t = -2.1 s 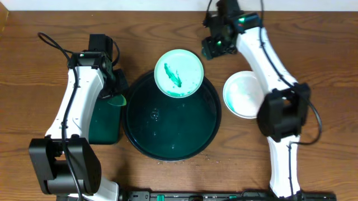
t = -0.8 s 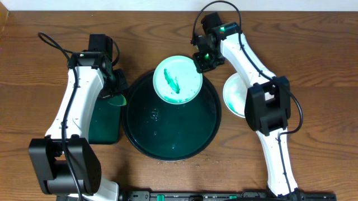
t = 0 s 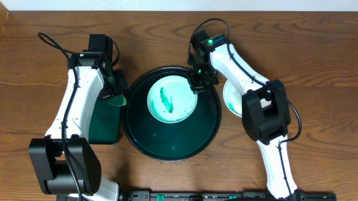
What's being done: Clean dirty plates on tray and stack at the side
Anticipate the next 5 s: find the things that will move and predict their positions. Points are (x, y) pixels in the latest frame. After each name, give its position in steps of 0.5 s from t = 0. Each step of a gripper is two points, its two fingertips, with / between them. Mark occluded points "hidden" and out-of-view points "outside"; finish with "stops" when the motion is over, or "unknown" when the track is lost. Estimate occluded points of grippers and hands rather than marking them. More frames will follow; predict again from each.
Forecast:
green-stained white plate: (172, 99) (168, 101) (166, 102) (166, 102) (166, 102) (166, 102) (165, 101) stops
green sponge: (116, 98) (122, 100) (131, 102) (146, 103) (153, 109) (161, 109) (165, 108) (153, 108) (155, 110) (152, 106) (159, 107)
robot's left gripper: (115, 92)/(116, 91) (115, 92)/(117, 91) (130, 96)/(132, 95) (149, 98)/(151, 98) (153, 106)/(155, 105) (173, 105)/(174, 104) (158, 99)/(160, 99) (151, 103)/(152, 102) (162, 105)/(163, 105) (149, 102)/(151, 102) (165, 104)/(166, 104)
robot's right gripper: (195, 92)/(195, 92) (189, 98)/(189, 98) stops

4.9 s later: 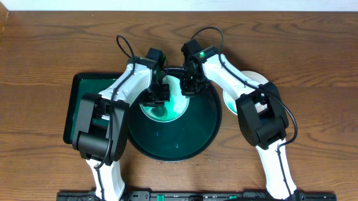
green-stained white plate: (164, 99) (164, 99) (164, 99) (164, 99) (163, 99) (169, 98) (179, 83) (182, 78) (185, 90) (205, 86) (228, 84)
green sponge: (158, 109) (164, 99) (163, 103) (157, 105) (133, 93) (113, 89) (107, 89) stops
robot's left gripper: (162, 106)/(163, 105) (164, 93)/(165, 92) (152, 102)/(153, 101) (162, 102)/(163, 101) (131, 86)/(133, 86) (106, 81)/(107, 80) (102, 81)/(104, 81) stops
robot's right gripper: (188, 96)/(188, 96) (188, 96)/(188, 96) (188, 96)/(188, 96) (188, 96)/(188, 96) (187, 97)/(187, 97) (194, 82)/(194, 82) (201, 71)/(201, 71) (197, 68)/(197, 68) (203, 70)/(203, 70) (221, 75)/(221, 75) (278, 95)/(278, 95)

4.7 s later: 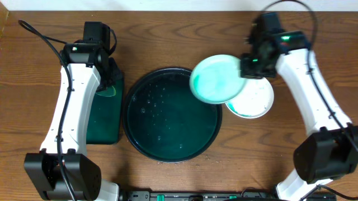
green-stained white plate: (218, 79) (235, 87) (249, 94) stops
green sponge: (106, 89) (105, 92) (102, 95) (88, 94) (99, 106) (101, 106) stops
robot's left gripper: (102, 82)/(104, 81) (103, 82)/(104, 81) (100, 88)/(102, 87) (86, 86)/(88, 85) (92, 105)/(106, 102) (75, 94)/(95, 85) (71, 92)/(91, 81) stops
robot's right gripper: (249, 74)/(249, 74) (278, 100)/(279, 100) (262, 92)/(273, 95) (264, 79)/(275, 82) (263, 79)/(273, 82) (270, 69)/(283, 71) (281, 77)/(316, 83) (296, 100)/(336, 108) (300, 94)/(343, 98) (276, 105)/(312, 105) (267, 112)/(299, 112)

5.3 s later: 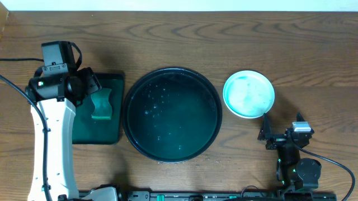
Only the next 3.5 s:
robot's left gripper: (71, 92)/(91, 81) (71, 92)/(91, 81) (69, 82)/(92, 73) (88, 113)/(111, 109) (91, 117)/(117, 114) stops

